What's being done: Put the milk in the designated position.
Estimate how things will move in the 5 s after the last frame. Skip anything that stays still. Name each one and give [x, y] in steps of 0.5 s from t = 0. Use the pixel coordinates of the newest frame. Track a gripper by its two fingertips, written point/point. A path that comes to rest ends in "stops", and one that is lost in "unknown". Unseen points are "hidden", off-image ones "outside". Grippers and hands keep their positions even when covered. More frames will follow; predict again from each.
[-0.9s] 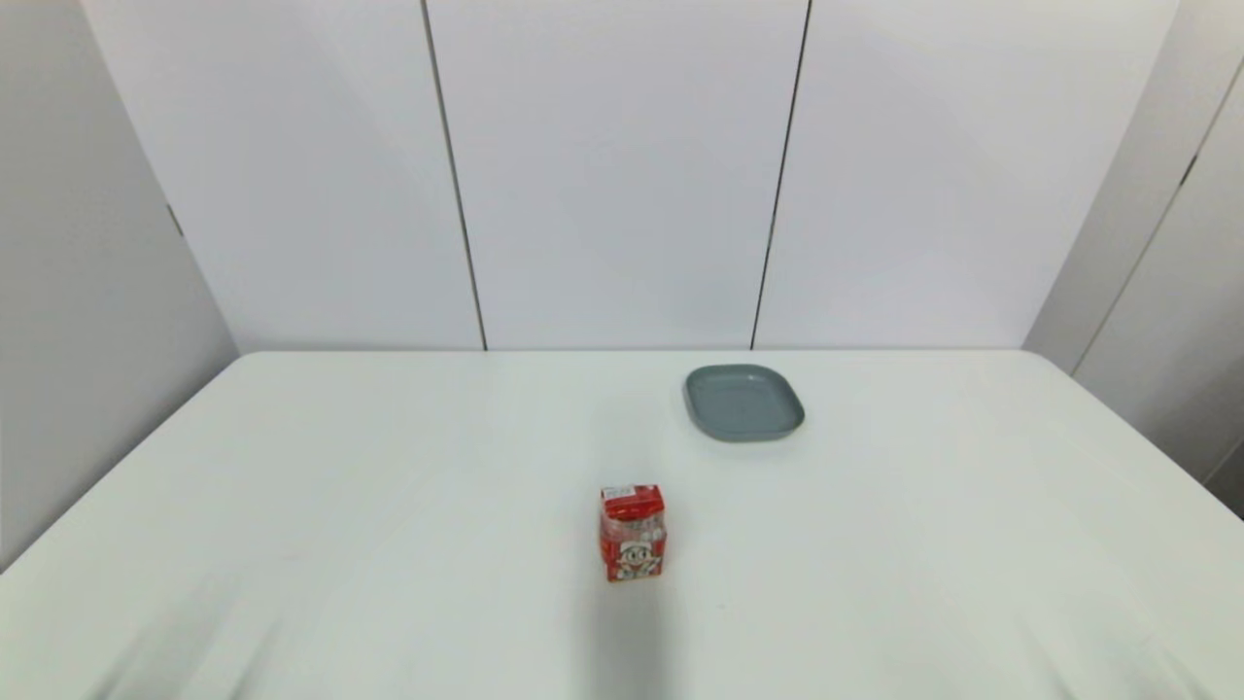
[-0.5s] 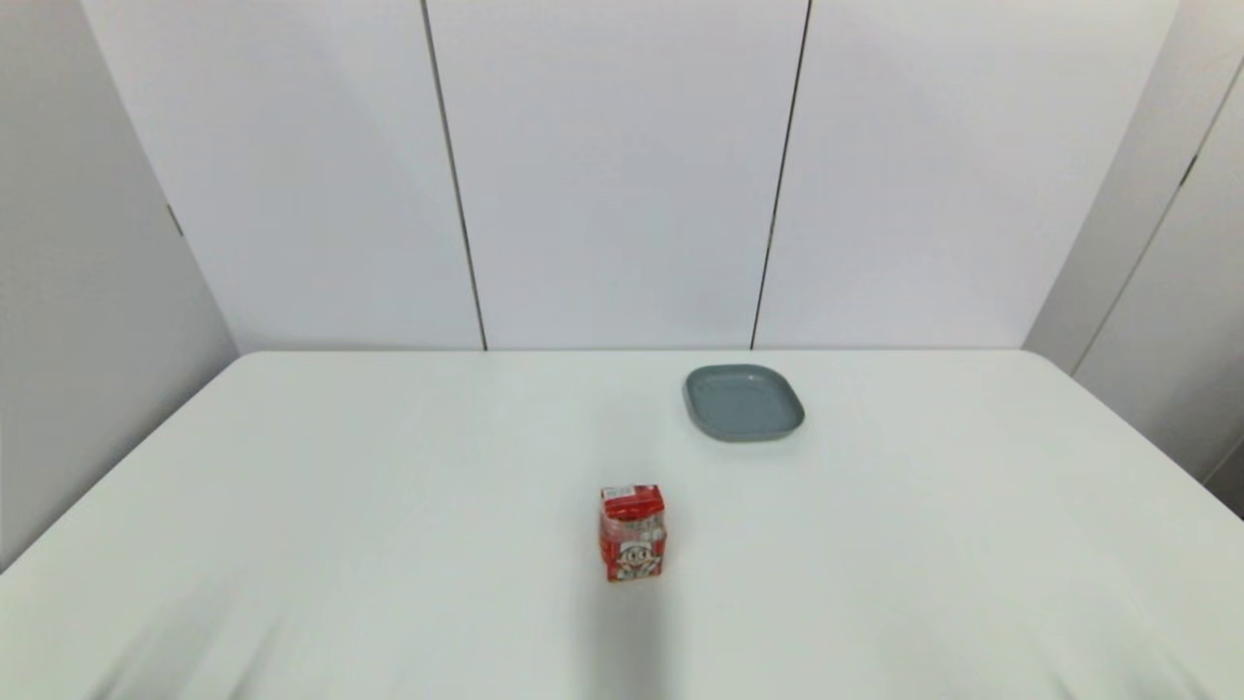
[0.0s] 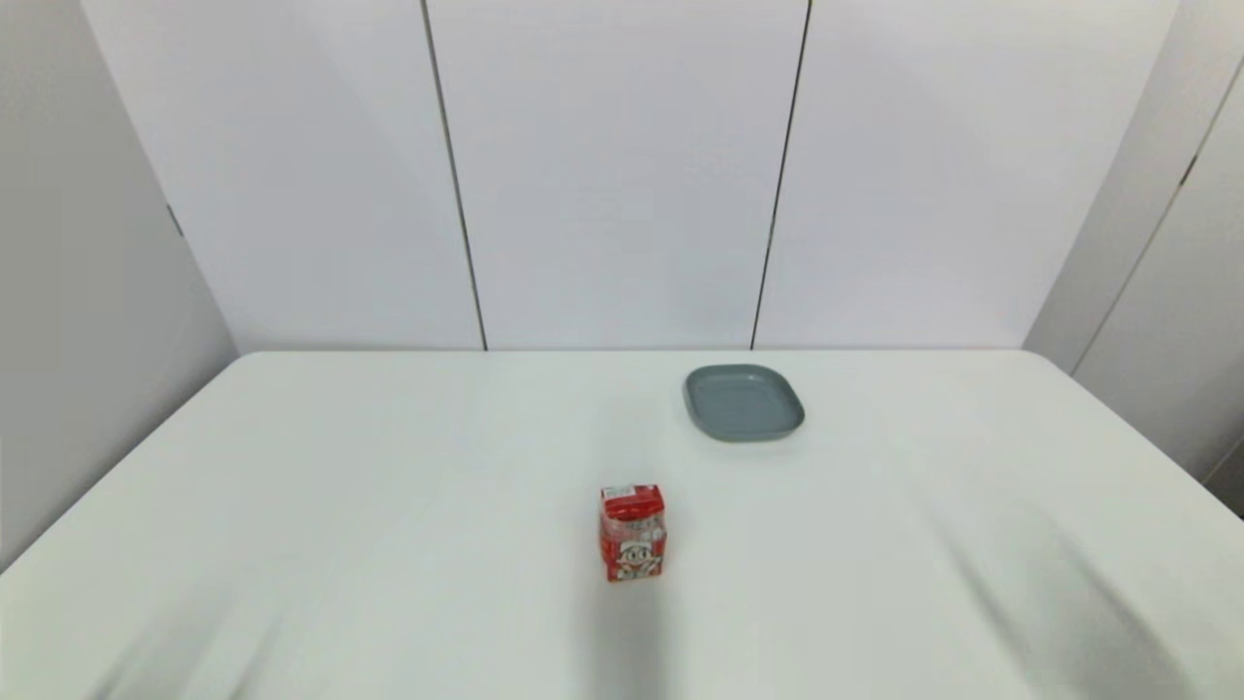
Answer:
red milk carton: [632, 533] [632, 533] [632, 533] [632, 533] [632, 533] [636, 528] [666, 476] [772, 393] [892, 346] [861, 363] [852, 368]
robot's right gripper: outside [908, 519]/[973, 442] [727, 628]/[798, 529] [635, 585]/[708, 505] [602, 562]/[662, 503] [622, 542]/[637, 527] [627, 518]/[643, 505] [740, 377]/[756, 372] [877, 354]/[893, 352] [836, 373]/[850, 370] [838, 373]/[852, 369]

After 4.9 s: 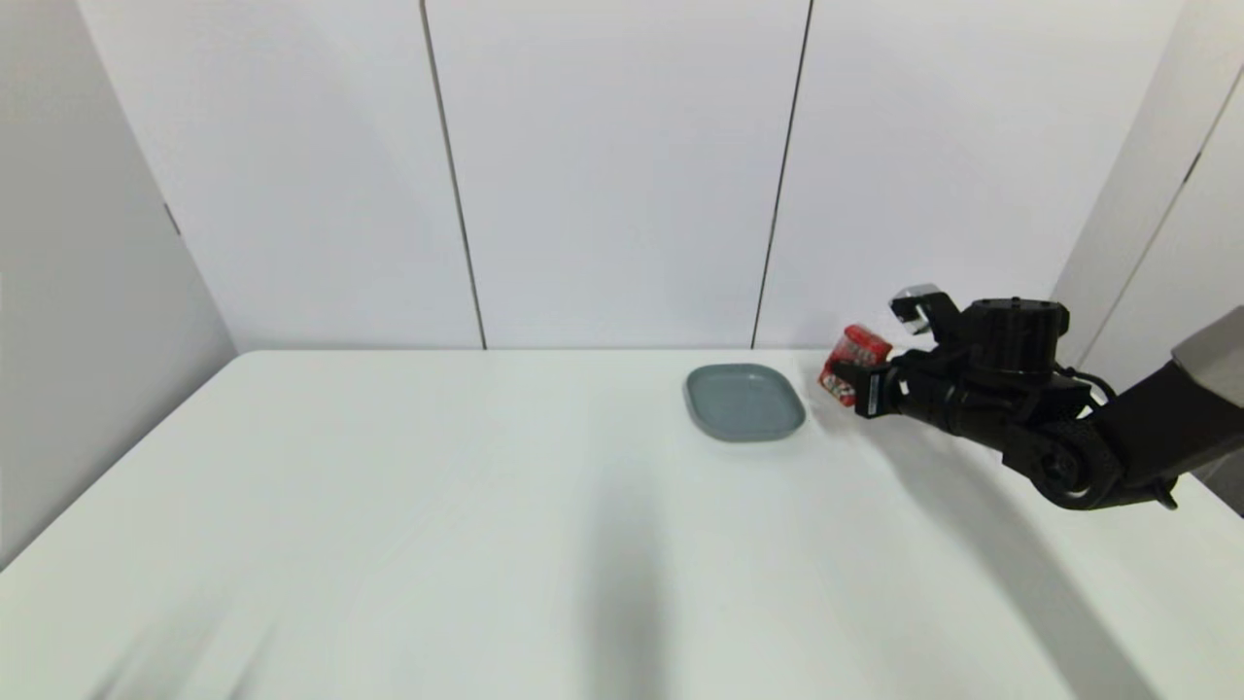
robot's right gripper: [836, 372]/[849, 369] [841, 373]/[856, 369] [823, 379]/[866, 369] [822, 366]/[877, 355] [855, 341]/[922, 328] [999, 359]/[1091, 343] [1150, 559]/outside outside outside stops

